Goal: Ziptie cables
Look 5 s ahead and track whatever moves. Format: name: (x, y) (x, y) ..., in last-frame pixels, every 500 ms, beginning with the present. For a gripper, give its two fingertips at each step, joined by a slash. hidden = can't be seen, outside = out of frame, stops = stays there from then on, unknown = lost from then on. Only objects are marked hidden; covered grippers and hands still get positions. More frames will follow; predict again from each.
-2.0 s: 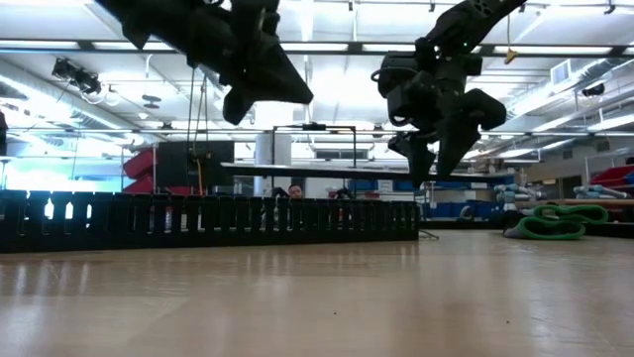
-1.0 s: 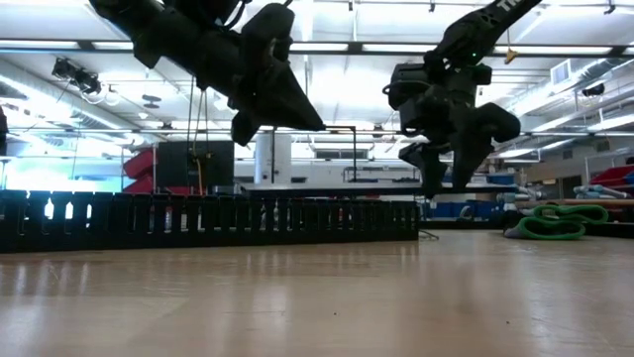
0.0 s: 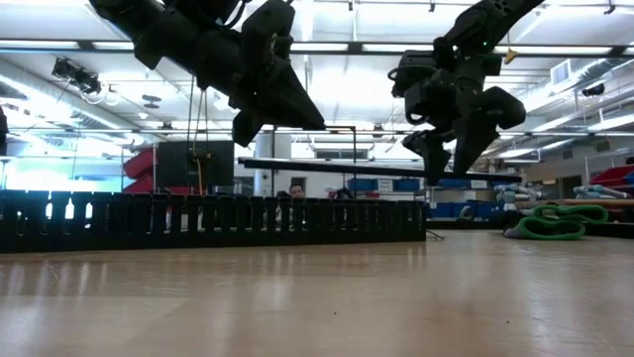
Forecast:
black cable duct cover: (379, 171) (383, 181) (386, 187) (389, 190) (391, 190) (391, 189) (390, 188) (389, 187) (389, 187) (388, 187) (385, 190)
robot's left gripper: (322, 123)/(322, 123) (330, 131)/(330, 131) (340, 135)/(340, 135) (340, 135)/(340, 135) (350, 157)/(350, 157) (351, 156)/(351, 156) (351, 156)/(351, 156) (351, 156)/(351, 156) (347, 162)/(347, 162) (339, 175)/(339, 175) (339, 176)/(339, 176)
robot's right gripper: (453, 176)/(429, 183) (465, 186)/(439, 194) (460, 187)/(435, 194) (461, 187)/(438, 195) (465, 187)/(441, 196) (461, 183)/(437, 192) (465, 182)/(441, 192) (464, 183)/(440, 192) (463, 183)/(439, 193) (463, 183)/(439, 193) (456, 197)/(433, 206)

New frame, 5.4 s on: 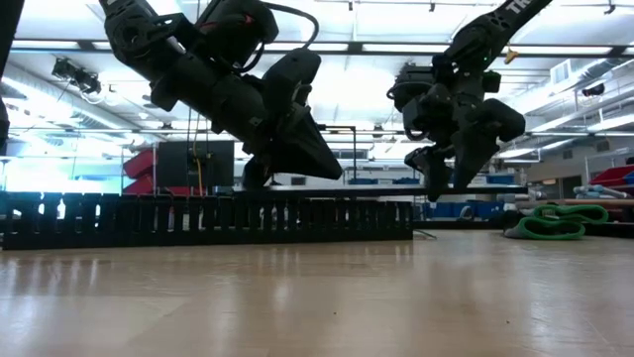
black cable duct cover: (381, 192) (378, 183) (383, 192) (389, 232) (390, 234) (391, 235) (392, 236) (395, 238) (397, 239) stops
black slotted cable duct: (210, 220) (214, 220) (225, 219) (224, 219) (218, 220) (213, 221) (208, 221) stops
robot's left gripper: (341, 173)/(341, 173) (348, 146)/(348, 146) (306, 127)/(306, 127) (304, 160)/(304, 160) (291, 193)/(291, 193) (277, 223)/(277, 223) (264, 236)/(264, 236) (273, 230)/(273, 230) (271, 232)/(271, 232) (301, 202)/(301, 202) (322, 172)/(322, 172)
robot's right gripper: (453, 190)/(430, 199) (447, 176)/(426, 185) (443, 166)/(426, 175) (434, 166)/(422, 173) (418, 148)/(411, 159) (414, 159)/(408, 166) (438, 160)/(430, 169) (492, 185)/(481, 189) (480, 205)/(466, 207) (495, 238)/(494, 238) (500, 235)/(496, 235)

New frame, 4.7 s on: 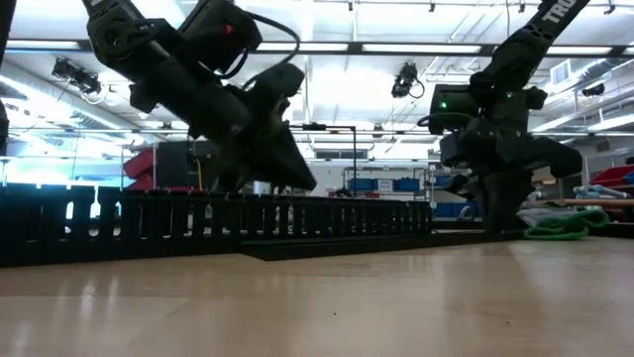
black cable duct cover: (394, 243) (398, 243) (398, 243) (401, 232) (407, 206) (416, 220) (424, 247) (413, 247) (395, 248) (391, 209) (396, 144)
work gloves with green cuffs: (556, 223) (557, 223) (558, 223) (564, 224) (569, 224) (569, 224) (569, 224) (569, 224) (569, 224) (571, 224) (574, 224)
robot's left gripper: (315, 185)/(315, 185) (321, 172)/(321, 172) (321, 172)/(321, 172) (321, 170)/(321, 169) (335, 138)/(335, 138) (331, 78)/(331, 78) (323, 79)/(323, 79) (324, 79)/(324, 79) (326, 91)/(326, 90) (326, 97)/(326, 97) (321, 95)/(321, 95)
robot's right gripper: (499, 238)/(499, 238) (491, 227)/(477, 226) (487, 243)/(464, 244) (502, 222)/(501, 222) (476, 163)/(476, 163) (460, 115)/(460, 116) (453, 92)/(453, 92) (492, 156)/(477, 157) (515, 227)/(488, 230) (520, 243)/(519, 244) (525, 95)/(525, 95)

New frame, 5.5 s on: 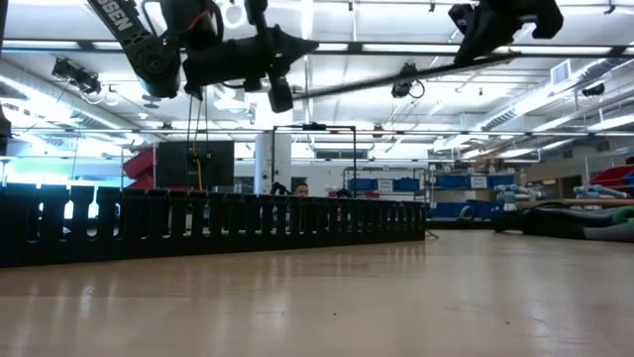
black cable duct cover: (401, 78) (489, 209) (485, 221) (485, 221) (487, 221) (504, 210) (501, 173) (483, 141) (479, 141) (466, 146) (437, 154)
robot's left gripper: (318, 43)/(318, 43) (322, 51)/(318, 31) (326, 75)/(326, 51) (329, 70)/(328, 46) (330, 64)/(329, 40) (330, 63)/(330, 38) (325, 47)/(322, 22) (319, 12)/outside outside (336, 9)/outside (325, 21)/(325, 3)
robot's right gripper: (454, 60)/(454, 60) (460, 66)/(459, 66) (459, 108)/(456, 109) (456, 175)/(456, 187) (473, 210)/(478, 224) (512, 227)/(512, 229) (476, 176)/(476, 177) (489, 149)/(489, 149) (478, 142)/(478, 141) (493, 159)/(493, 158) (452, 168)/(451, 168)

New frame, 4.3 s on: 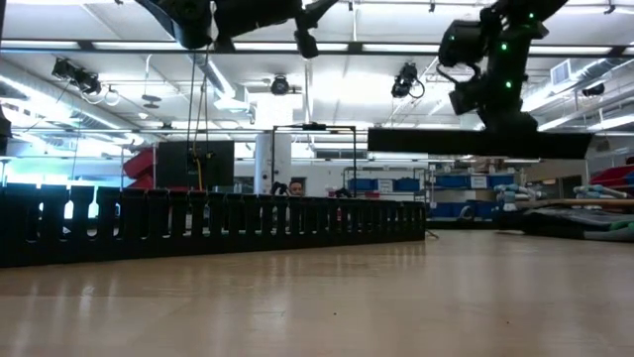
black cable duct cover: (478, 143) (447, 150) (423, 162) (417, 108) (411, 101) (409, 96) (408, 96) (399, 111) (364, 123) (323, 133) (329, 136)
robot's left gripper: outside (324, 13)/outside (340, 12)/outside (336, 50)/(340, 38) (333, 57)/(336, 47) (329, 64)/(333, 53) (356, 55)/(356, 52) (350, 63)/(350, 63) (339, 65)/(339, 65) (274, 87)/(274, 87) (287, 94)/(287, 94)
robot's right gripper: (489, 147)/(489, 147) (469, 160)/(469, 159) (447, 172)/(447, 171) (436, 124)/(436, 124) (431, 121)/(431, 120) (427, 116)/(427, 116) (428, 117)/(428, 116) (410, 115)/(410, 109) (422, 107)/(417, 121) (431, 51)/(418, 74) (418, 74)/(402, 88)

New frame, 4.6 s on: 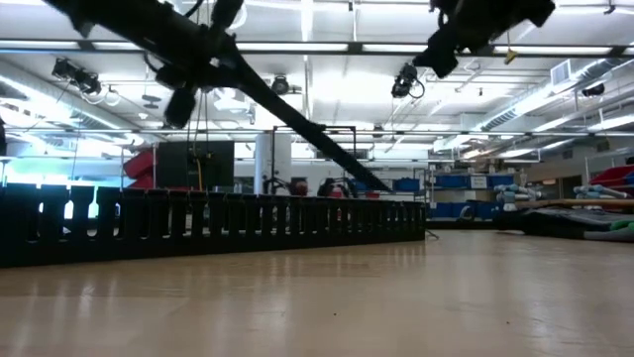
black cable duct cover: (315, 135) (332, 137) (349, 138) (361, 140) (358, 140) (365, 140) (366, 143) (363, 148) (366, 150) (373, 153) (380, 157)
robot's left gripper: (268, 88)/(268, 88) (291, 99)/(291, 99) (301, 115)/(301, 115) (305, 106)/(305, 106) (302, 105)/(302, 105) (306, 95)/(306, 95) (303, 104)/(303, 104) (302, 107)/(302, 107) (303, 106)/(303, 106) (302, 108)/(302, 106) (301, 116)/(306, 100)
robot's right gripper: (430, 42)/(415, 62) (418, 91)/(400, 104) (406, 151)/(378, 151) (347, 122)/(326, 113) (365, 127)/(338, 123) (373, 139)/(346, 138) (379, 159)/(353, 157) (378, 160)/(353, 159) (379, 168)/(356, 168) stops

